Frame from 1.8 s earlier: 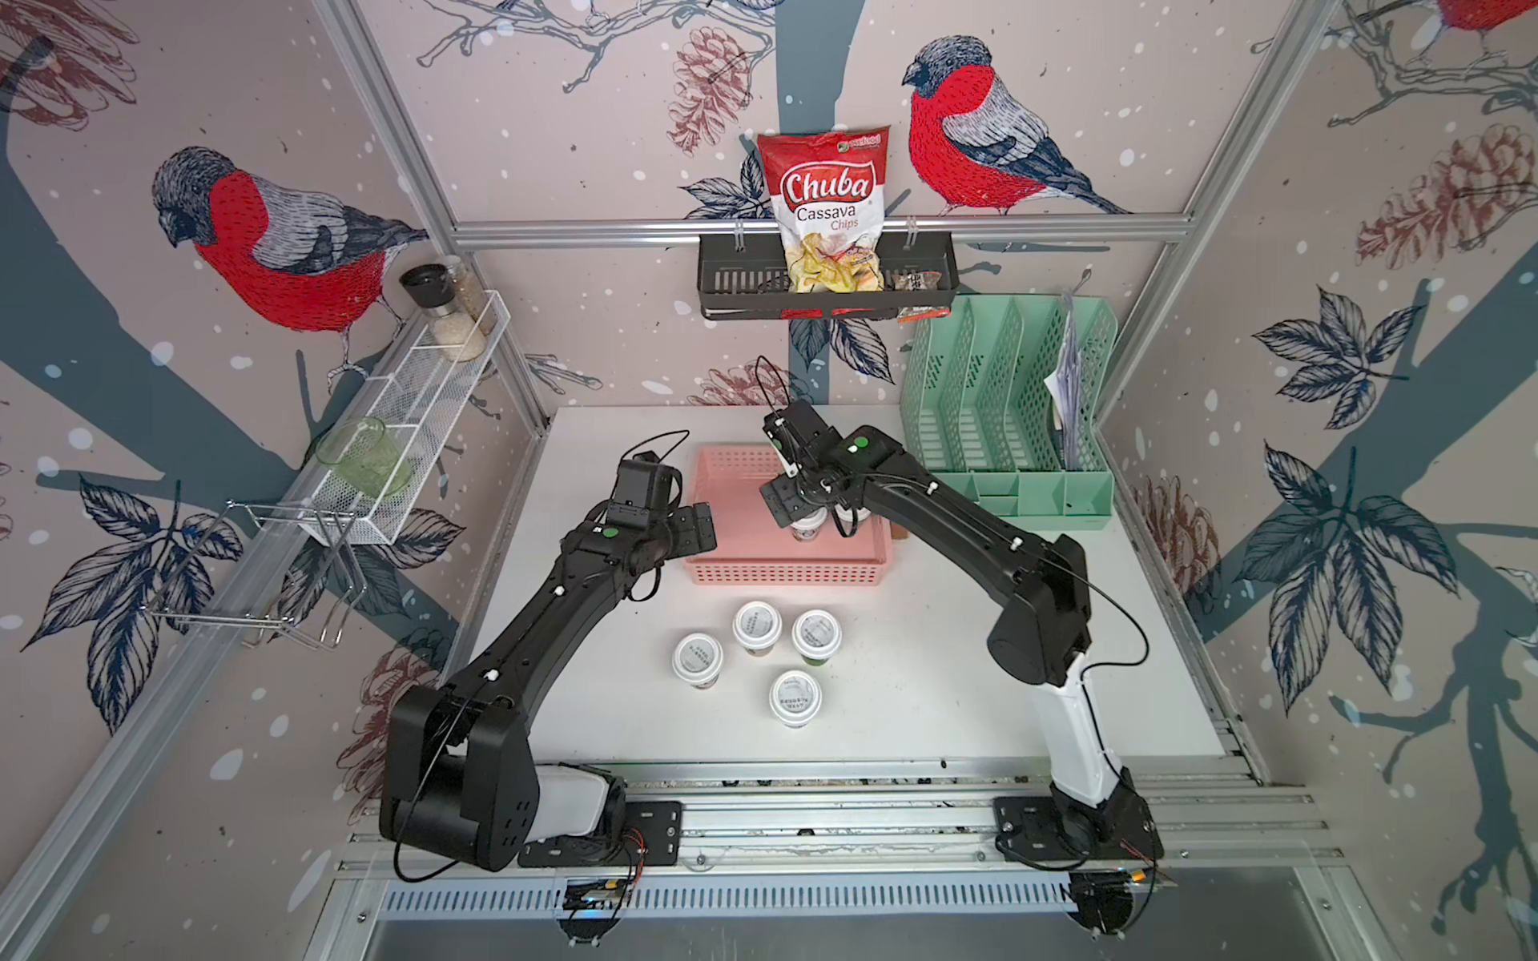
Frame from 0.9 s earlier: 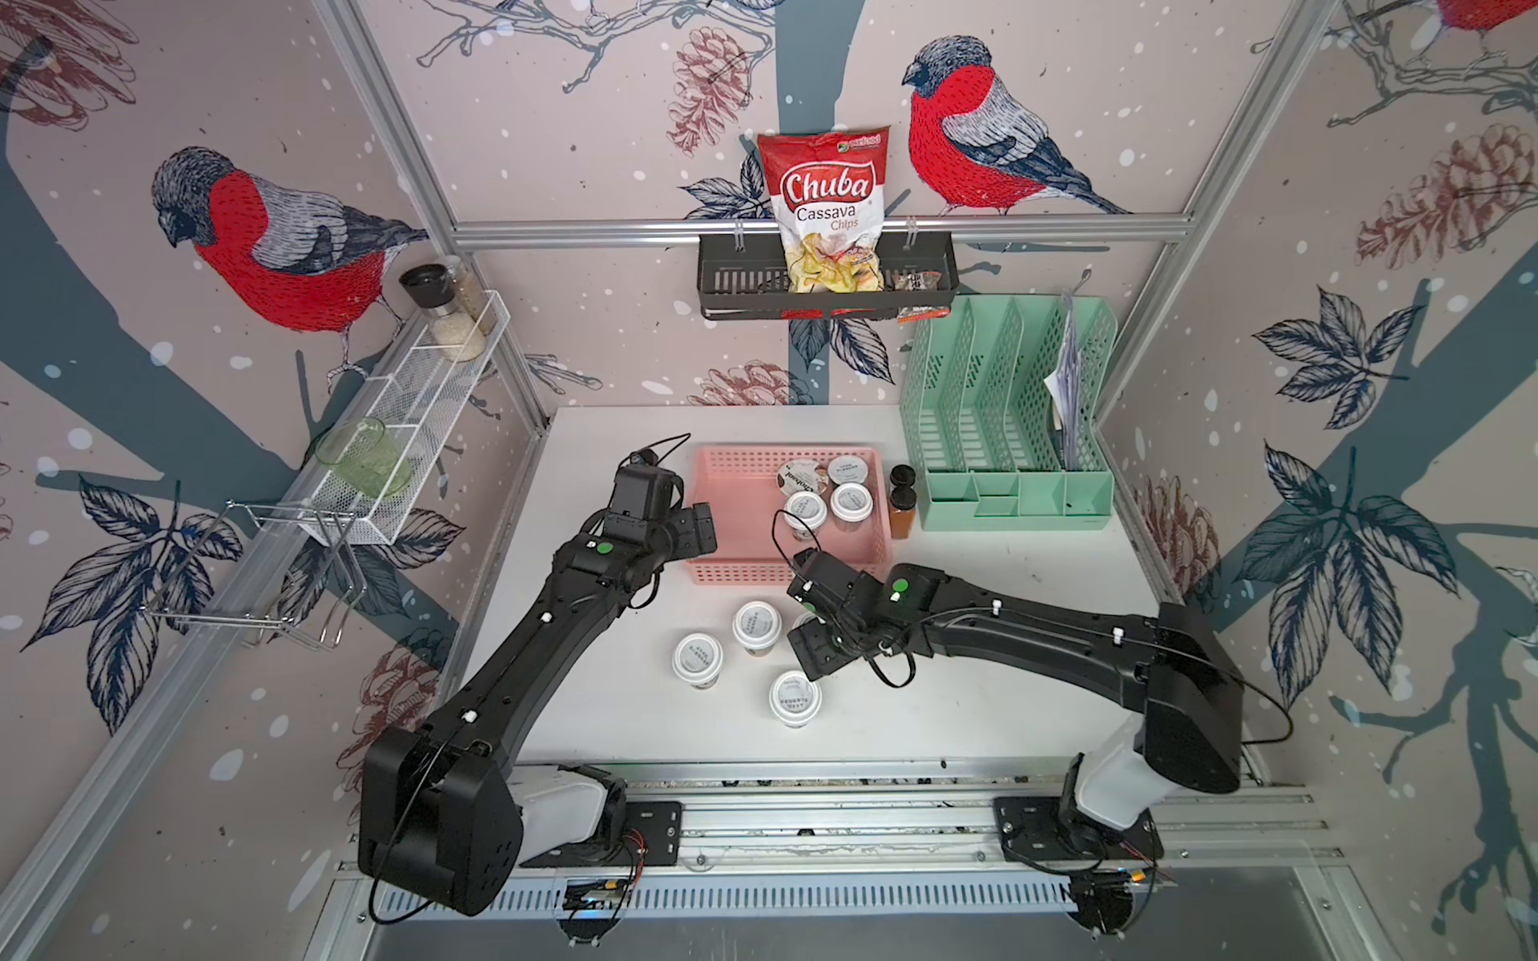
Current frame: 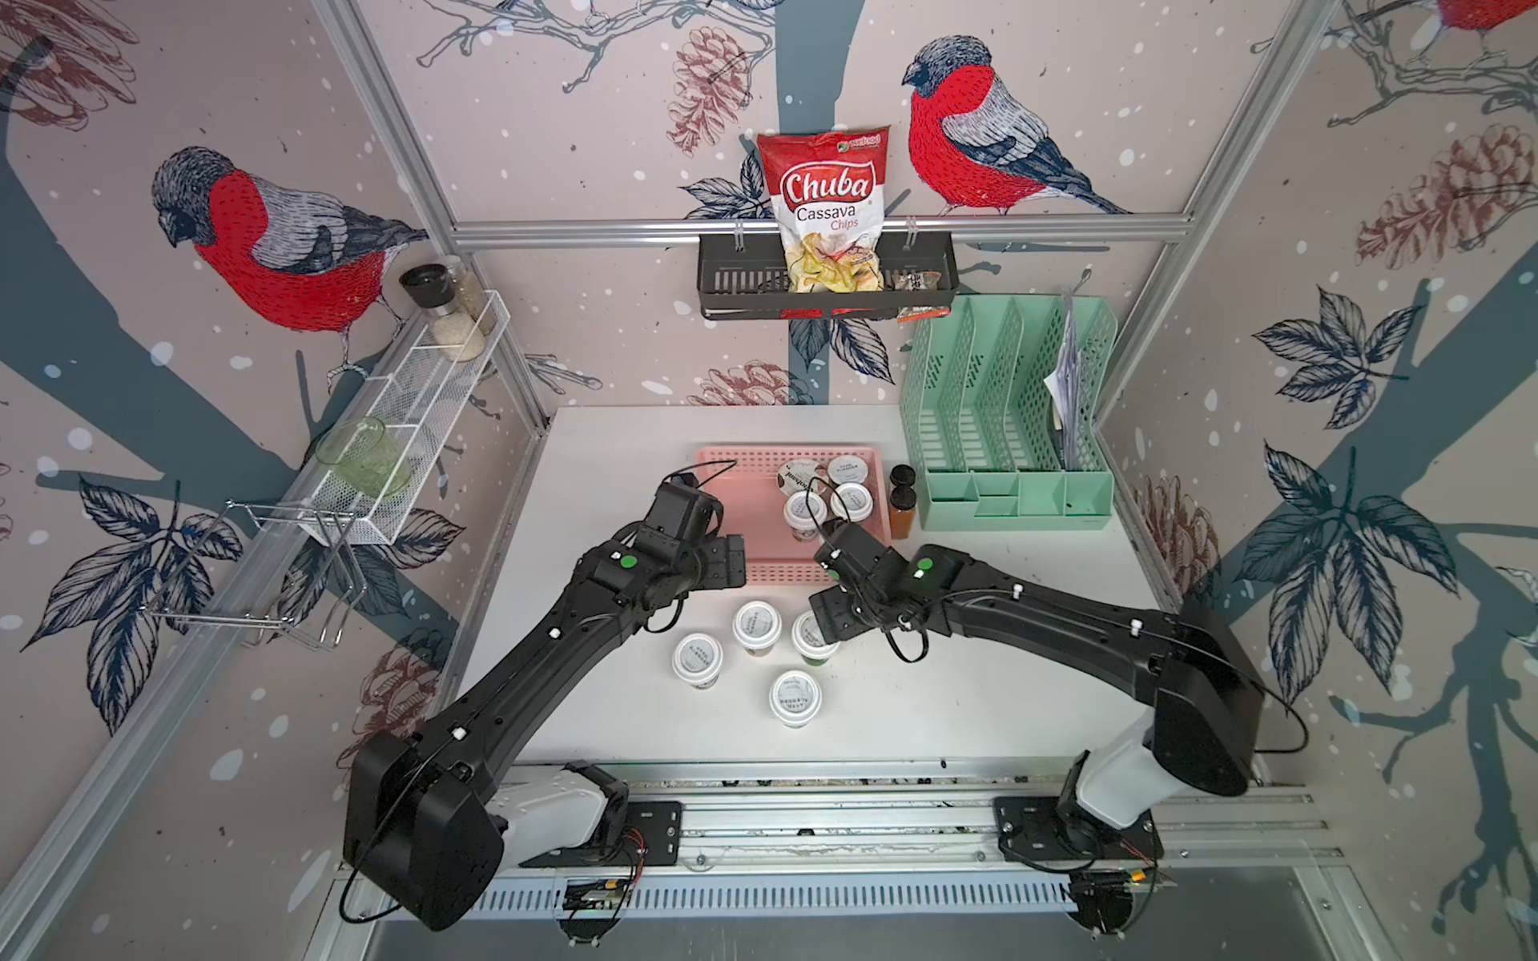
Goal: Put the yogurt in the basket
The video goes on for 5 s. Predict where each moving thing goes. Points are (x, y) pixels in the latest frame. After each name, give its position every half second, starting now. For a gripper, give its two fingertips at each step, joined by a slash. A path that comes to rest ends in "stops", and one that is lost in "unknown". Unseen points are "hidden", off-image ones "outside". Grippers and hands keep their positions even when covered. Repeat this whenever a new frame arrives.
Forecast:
white yogurt cup: (757, 629) (757, 629) (757, 629) (757, 629) (757, 629) (757, 629) (757, 629) (757, 615) hidden hidden (755, 473)
robot's left gripper: (680, 559)/(740, 556) (737, 602)/(791, 609) (730, 612)/(788, 624) (729, 615)/(784, 630) (729, 621)/(781, 636) (729, 623)/(779, 638) (730, 622)/(776, 636) (732, 607)/(777, 620) (716, 547)/(764, 559) (722, 481)/(767, 488) (732, 463)/(772, 468)
robot's right gripper: (819, 616)/(867, 597) (877, 596)/(925, 585) stops

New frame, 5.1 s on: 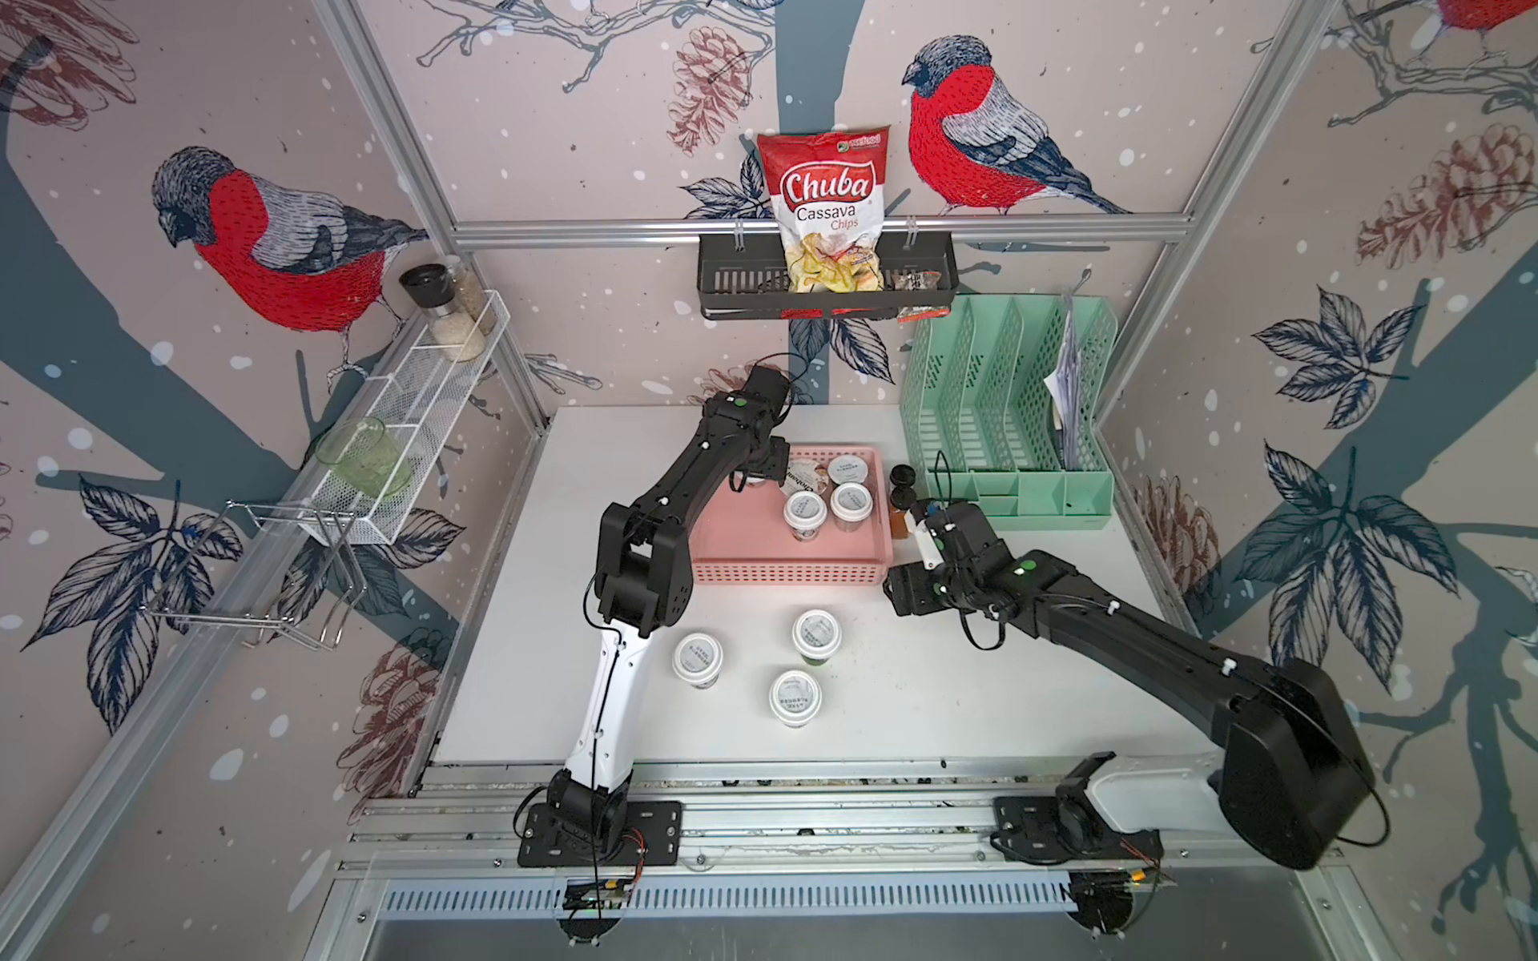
robot's left gripper: (733, 464)/(773, 470) (736, 471)/(775, 476) (737, 474)/(777, 479) (733, 472)/(779, 478) (727, 445)/(775, 450) (754, 504)/(811, 520) (785, 601)/(843, 625) (791, 614)/(846, 643) stops

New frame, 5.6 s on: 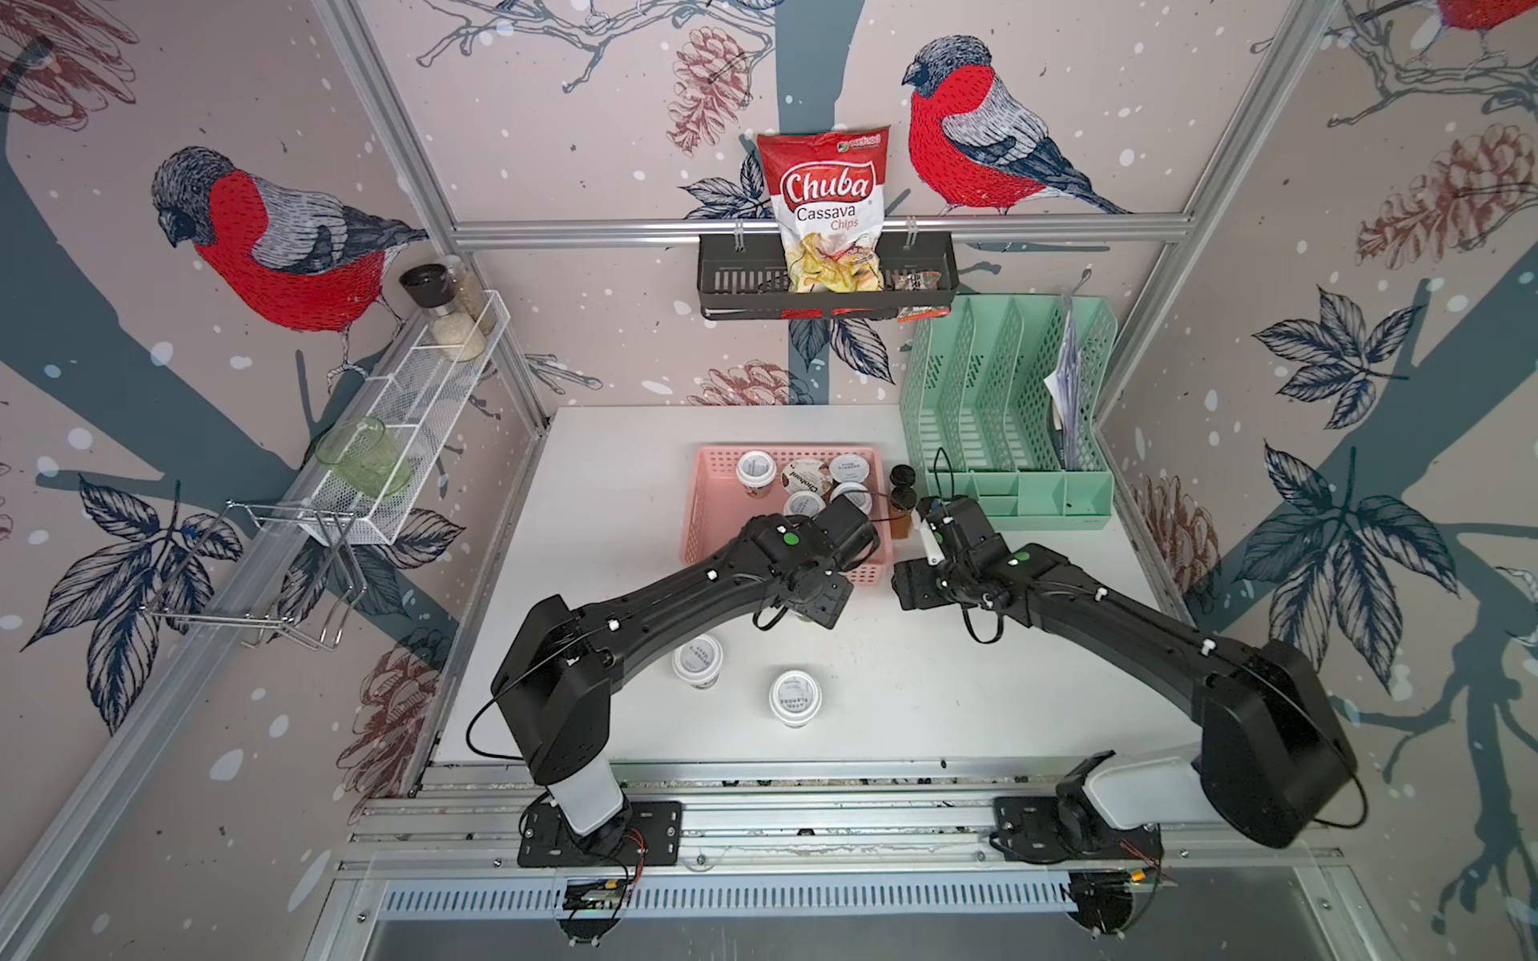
robot's left gripper: (785, 578)/(828, 602) (722, 511)/(767, 525) (706, 479)/(748, 486) (722, 491)/(762, 498) (736, 499)/(777, 508) (741, 495)/(783, 504) (742, 499)/(787, 508) (741, 491)/(787, 501) (737, 472)/(785, 481) (710, 494)/(763, 496) (680, 510)/(733, 504)
robot's right gripper: (894, 584)/(940, 576) (896, 582)/(942, 575) (896, 578)/(941, 572) (896, 577)/(941, 571) (896, 578)/(940, 573) (896, 578)/(940, 573) (895, 579)/(940, 573) (895, 578)/(939, 573) (894, 577)/(939, 571) (890, 579)/(934, 572) (811, 645)/(853, 612)

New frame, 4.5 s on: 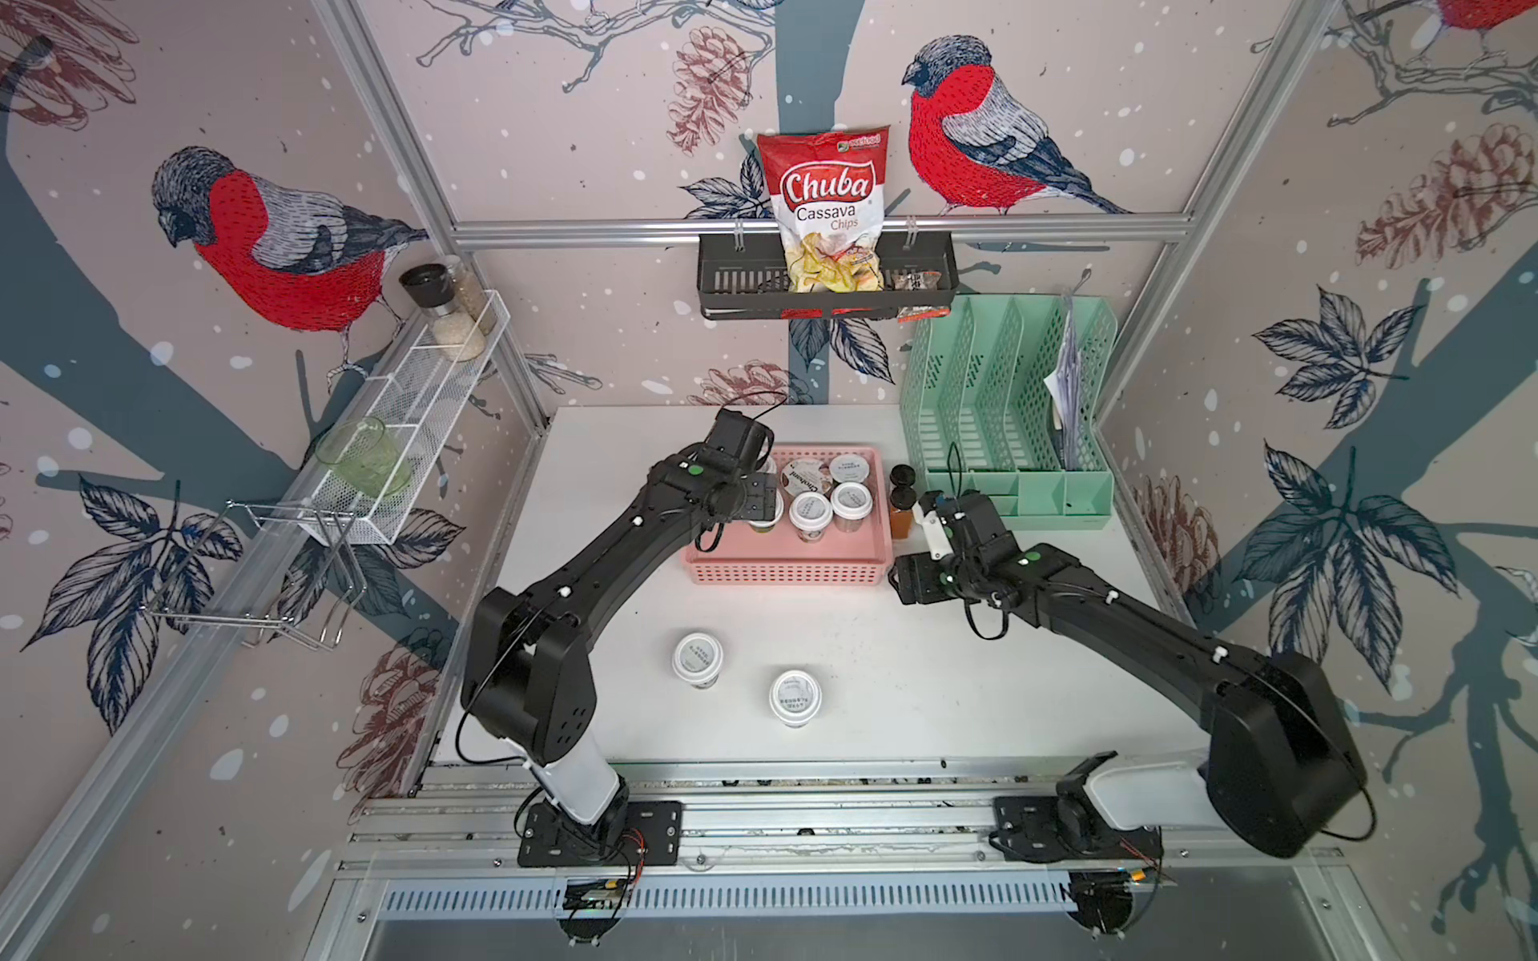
robot's left gripper: (710, 494)/(763, 496) (680, 510)/(733, 504) (673, 505)/(728, 500) stops
robot's right gripper: (890, 579)/(934, 572) (811, 645)/(853, 612) (769, 721)/(812, 667) (773, 723)/(814, 673) (779, 713)/(817, 669) (779, 699)/(817, 657) (779, 686)/(823, 641) (780, 706)/(820, 661) stops

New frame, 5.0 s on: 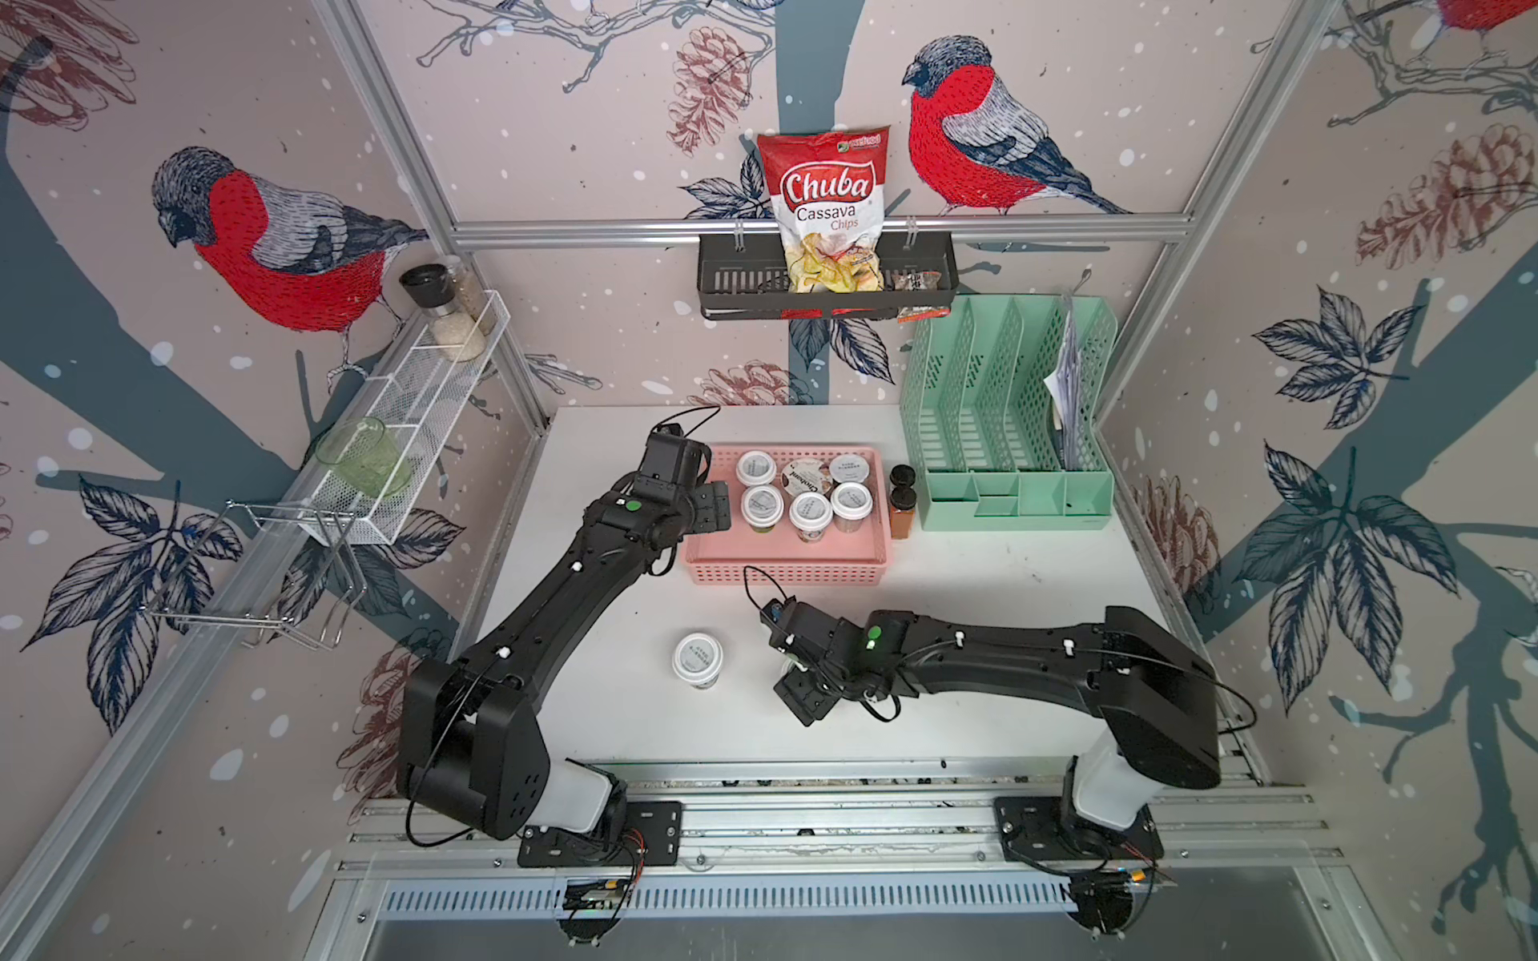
robot's left gripper: (664, 506)/(719, 501) (665, 498)/(720, 493) (664, 485)/(720, 479) (659, 495)/(715, 490) (659, 498)/(714, 494) (659, 500)/(715, 495) (659, 500)/(714, 495) (657, 501)/(712, 496) (656, 501)/(711, 495) (654, 499)/(710, 494) (632, 502)/(685, 489)
robot's right gripper: (786, 697)/(820, 661) (787, 662)/(823, 629) (801, 555)/(844, 533) (821, 524)/(864, 509) (829, 527)/(872, 515) (831, 537)/(873, 526) (829, 542)/(870, 530) (829, 544)/(870, 532) (828, 544)/(872, 531) (831, 530)/(879, 517) (753, 598)/(797, 560)

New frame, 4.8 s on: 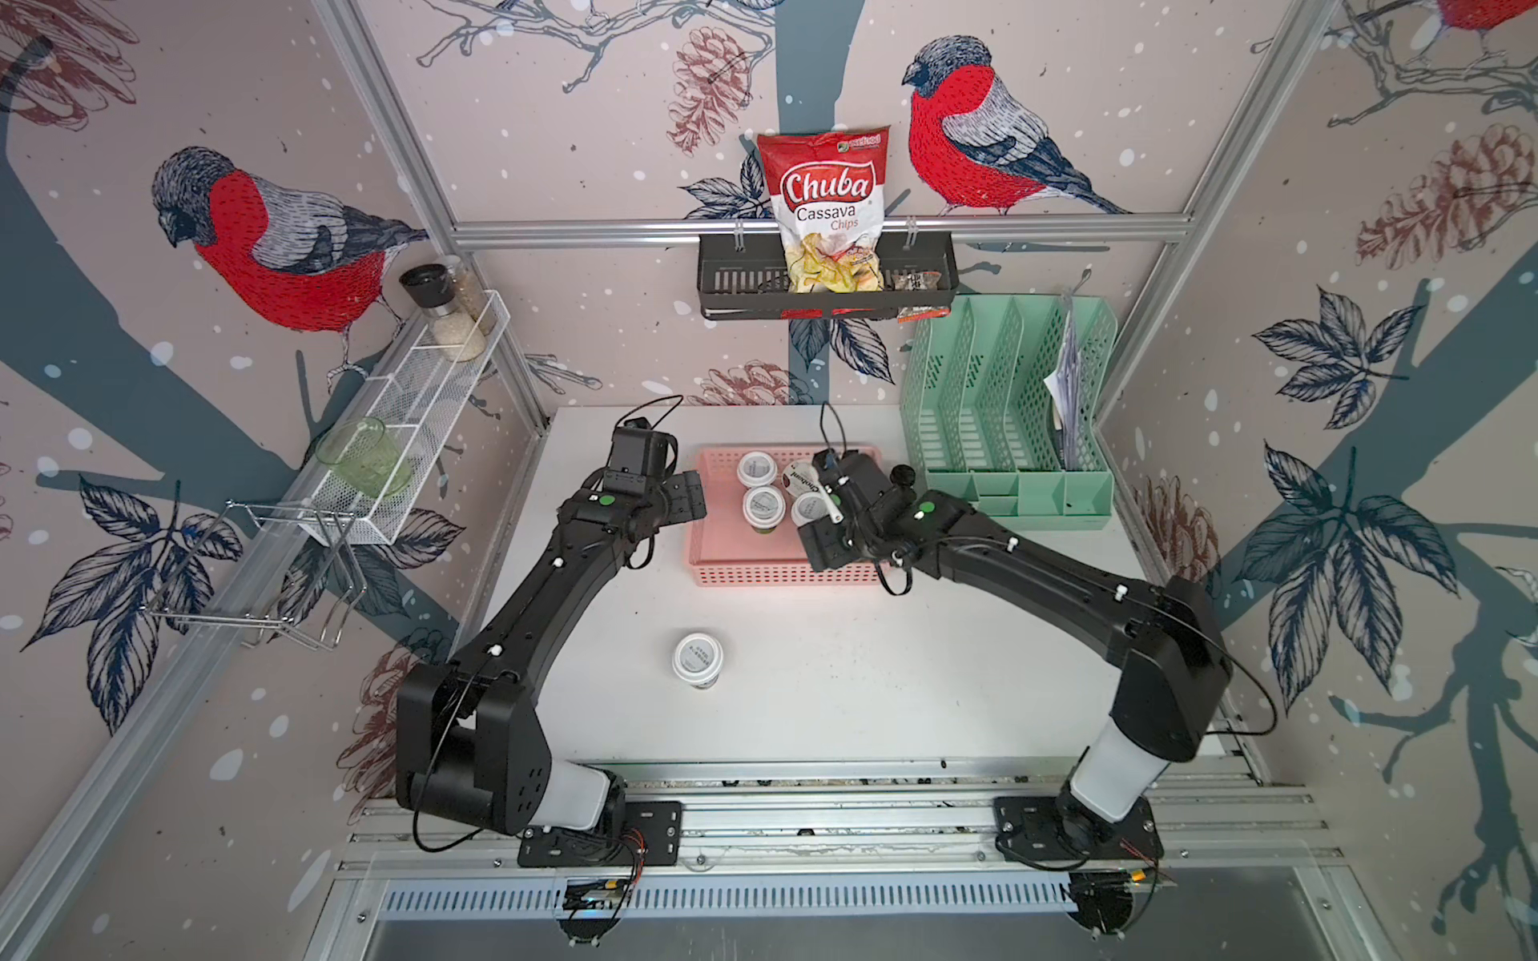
robot's left gripper: (640, 501)/(694, 491) (631, 503)/(684, 489) (624, 502)/(676, 486) (619, 506)/(668, 485) (619, 506)/(669, 485) (621, 506)/(670, 485) (619, 506)/(668, 485) (617, 505)/(666, 484) (610, 504)/(659, 482) stops
robot's right gripper: (803, 543)/(852, 521) (688, 674)/(725, 617) (678, 672)/(715, 616) (679, 678)/(716, 624) (678, 685)/(711, 636) (680, 680)/(710, 636) (678, 675)/(707, 633) (681, 652)/(712, 612) (695, 585)/(730, 553) (704, 540)/(741, 514) (697, 537)/(732, 513)

